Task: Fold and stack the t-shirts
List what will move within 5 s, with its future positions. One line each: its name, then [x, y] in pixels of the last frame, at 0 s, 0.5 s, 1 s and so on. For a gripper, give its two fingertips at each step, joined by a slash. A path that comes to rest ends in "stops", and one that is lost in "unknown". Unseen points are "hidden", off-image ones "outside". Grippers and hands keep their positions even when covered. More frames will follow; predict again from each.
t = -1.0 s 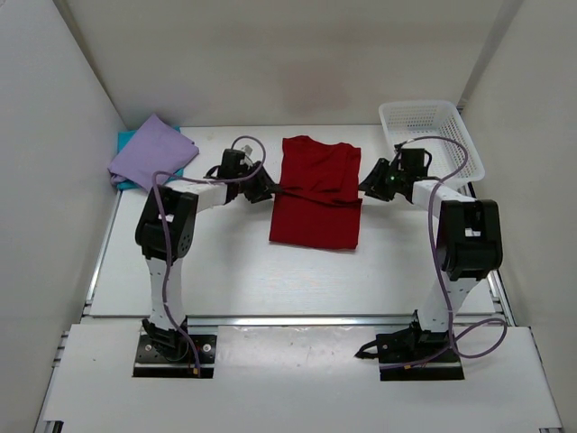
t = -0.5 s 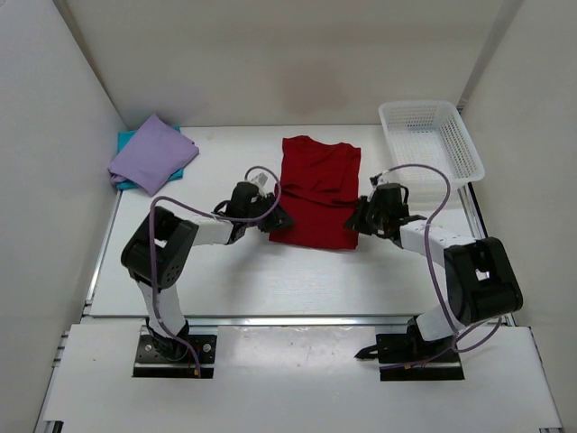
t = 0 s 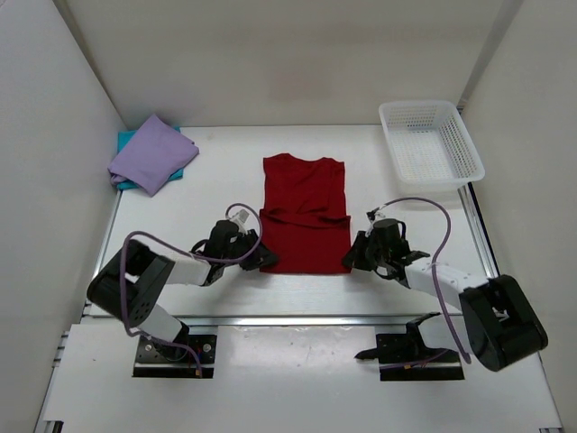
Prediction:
red t-shirt: [304, 216] [304, 216] [304, 216] [304, 216] [304, 216] [304, 216] [300, 231] [299, 216] [301, 200] [301, 196] [295, 202]
robot's left gripper: [273, 259]/[277, 257] [274, 255]/[279, 254] [270, 261]/[274, 259] [255, 258]/[265, 256] [254, 267]/[264, 265] [258, 268]/[262, 268] [256, 280]/[256, 280] [253, 217]/[253, 217] [257, 170]/[257, 170] [255, 168]/[263, 162] [269, 219]/[275, 214]
robot's right gripper: [342, 259]/[344, 260] [305, 233]/[307, 233] [303, 213]/[305, 213] [319, 216]/[321, 216] [343, 270]/[356, 271] [342, 271]/[346, 272] [339, 279]/[341, 279] [349, 224]/[351, 225] [340, 165]/[343, 166] [331, 172]/[333, 173] [336, 222]/[338, 223]

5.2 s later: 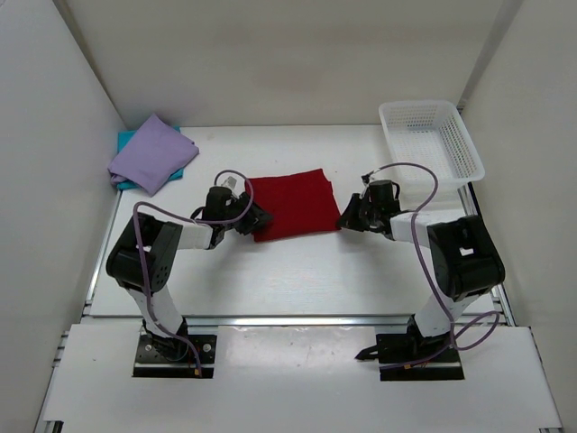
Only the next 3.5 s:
red t-shirt: [292, 206] [292, 206] [292, 206] [295, 204] [273, 174] [193, 126] [154, 156] [154, 156]
robot's left gripper: [264, 222]/[272, 217] [252, 193]/[259, 187] [237, 199]/[249, 188] [253, 214]/[267, 206] [280, 176]/[281, 175] [156, 143]/[163, 127] [145, 206]/[149, 183] [226, 213]/[247, 203]
robot's right gripper: [336, 222]/[337, 223] [316, 183]/[318, 183] [313, 185]/[321, 187] [313, 185]/[325, 188] [323, 201]/[334, 204] [323, 207]/[332, 210] [309, 216]/[327, 220] [299, 233]/[321, 233]

